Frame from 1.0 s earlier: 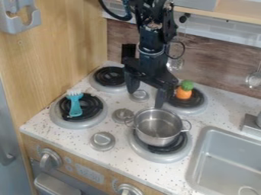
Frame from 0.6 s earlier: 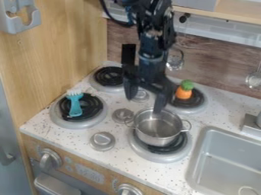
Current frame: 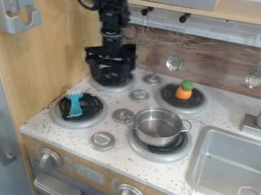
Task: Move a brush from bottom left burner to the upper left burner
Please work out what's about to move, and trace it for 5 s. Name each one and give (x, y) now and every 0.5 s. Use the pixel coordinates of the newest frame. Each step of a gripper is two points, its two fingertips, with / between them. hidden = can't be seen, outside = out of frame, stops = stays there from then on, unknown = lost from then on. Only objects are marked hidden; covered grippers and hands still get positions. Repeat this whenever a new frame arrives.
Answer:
teal brush with white bristles: (75, 103) (75, 103) (75, 103) (72, 104) (74, 103) (86, 99) (98, 95) (104, 85) (110, 77) stops
black robot gripper: (96, 78)/(126, 81) (79, 84)/(107, 87) (69, 90)/(95, 94) (56, 93)/(81, 97) (62, 96)/(85, 99) (77, 91)/(97, 94) (92, 85)/(109, 89) (99, 75)/(116, 79) (105, 66)/(121, 70) (105, 65)/(122, 69) (102, 71)/(124, 75)

